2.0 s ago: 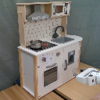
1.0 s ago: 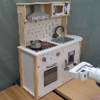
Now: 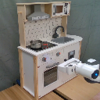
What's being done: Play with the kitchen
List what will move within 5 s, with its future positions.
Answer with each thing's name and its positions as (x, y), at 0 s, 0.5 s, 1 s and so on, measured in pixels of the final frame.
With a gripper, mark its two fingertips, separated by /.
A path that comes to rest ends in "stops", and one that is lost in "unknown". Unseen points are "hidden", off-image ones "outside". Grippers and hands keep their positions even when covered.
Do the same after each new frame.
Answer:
gripper: (58, 63)/(64, 60) (54, 61)/(60, 58) (49, 61)/(56, 58) (45, 61)/(52, 57) (42, 60)/(48, 57) (42, 60)/(45, 59) (44, 59)/(44, 59) stops

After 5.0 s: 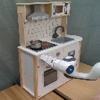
gripper: (44, 59)/(44, 59) (44, 59)/(44, 59) (44, 59)/(44, 59) (43, 58)/(45, 61) (44, 59)/(48, 65) (48, 60)/(52, 65) (50, 61)/(55, 65) (51, 62)/(57, 65) (52, 63)/(59, 64) (54, 65)/(61, 64) (56, 67)/(63, 65)

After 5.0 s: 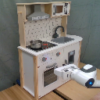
gripper: (56, 67)/(63, 65) (60, 69)/(67, 65) (64, 68)/(71, 65) (66, 66)/(73, 64) (66, 64)/(73, 64) (67, 63)/(73, 64) (68, 63)/(74, 65) (69, 63)/(74, 67) (69, 62)/(72, 67) (67, 62)/(70, 68) (65, 62)/(68, 68)

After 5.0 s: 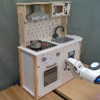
gripper: (65, 62)/(68, 68) (64, 62)/(65, 69) (62, 62)/(63, 69) (60, 62)/(61, 70) (58, 62)/(59, 69) (56, 62)/(57, 69) (54, 61)/(55, 68) (54, 63)/(54, 67) (54, 64)/(54, 64) (55, 65)/(55, 65) (56, 65)/(56, 65)

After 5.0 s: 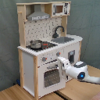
white oven door with window: (52, 77) (53, 78) (54, 79) (54, 79) (55, 80) (55, 81) (56, 81) (56, 81) (55, 79) stops
gripper: (56, 65)/(56, 65) (57, 66)/(57, 66) (58, 67)/(58, 67) (59, 67)/(59, 67) (59, 69)/(59, 69) (60, 70)/(60, 70) (61, 71)/(61, 71) (63, 68)/(64, 76) (65, 65)/(66, 73) (66, 59)/(67, 67) (66, 54)/(68, 62)

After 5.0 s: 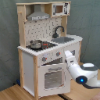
gripper: (66, 54)/(68, 62) (66, 52)/(69, 60) (67, 50)/(71, 58) (68, 48)/(73, 56) (69, 45)/(75, 51) (70, 42)/(76, 48) (68, 44)/(75, 50) (66, 47)/(74, 51) (65, 48)/(73, 52) (64, 51)/(72, 53) (62, 55)/(71, 56)

